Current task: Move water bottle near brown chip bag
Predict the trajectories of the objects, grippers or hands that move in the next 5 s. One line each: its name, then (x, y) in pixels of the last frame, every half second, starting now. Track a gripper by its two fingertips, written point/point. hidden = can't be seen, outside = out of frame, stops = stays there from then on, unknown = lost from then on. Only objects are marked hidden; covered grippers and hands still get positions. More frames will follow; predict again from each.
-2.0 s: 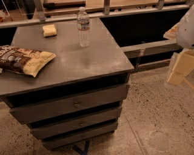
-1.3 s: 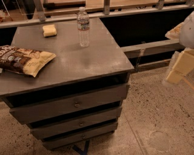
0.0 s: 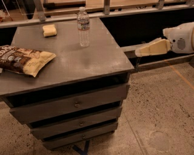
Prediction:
robot gripper with yellow fingers: (137, 53)/(164, 31) (129, 44)/(157, 25) (127, 45)/(154, 26) (119, 47)/(145, 29) (109, 48)/(135, 29) (100, 45)/(120, 26) (90, 42)/(107, 24) (85, 43)/(103, 24) (82, 42)/(99, 25) (78, 39)/(95, 24) (74, 36)/(90, 22)

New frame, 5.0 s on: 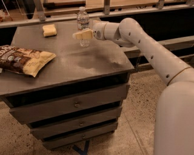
clear plastic water bottle: (84, 28) (84, 28) (84, 27) (82, 26) (77, 24) (72, 25) (66, 28) (60, 32) (55, 35) (52, 38) (50, 40)
brown and yellow chip bag: (23, 60) (23, 60) (23, 60) (23, 60) (23, 60) (23, 60) (23, 60) (23, 60) (22, 60) (20, 60) (18, 61)
robot gripper with yellow fingers: (74, 36)/(90, 22) (74, 32)/(84, 23) (76, 29)/(82, 23) (75, 28)/(81, 21) (70, 28)/(75, 20) (64, 29)/(70, 21) (59, 32)/(65, 24) (53, 35)/(59, 27) (47, 39)/(53, 30) (43, 40)/(50, 33) (41, 43)/(48, 35)

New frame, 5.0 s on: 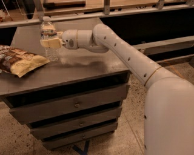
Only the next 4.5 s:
clear plastic water bottle: (50, 40) (49, 40) (48, 38) (49, 39) (42, 43) (40, 40) (41, 43) (42, 43) stops
robot gripper with yellow fingers: (41, 43)/(48, 35) (40, 43)/(48, 35) (40, 45)/(49, 34) (40, 50)/(54, 33) (38, 48)/(50, 34) (38, 49)/(50, 34) (39, 50)/(53, 33) (48, 48)/(62, 30) (57, 46)/(73, 27) (64, 45)/(81, 24)

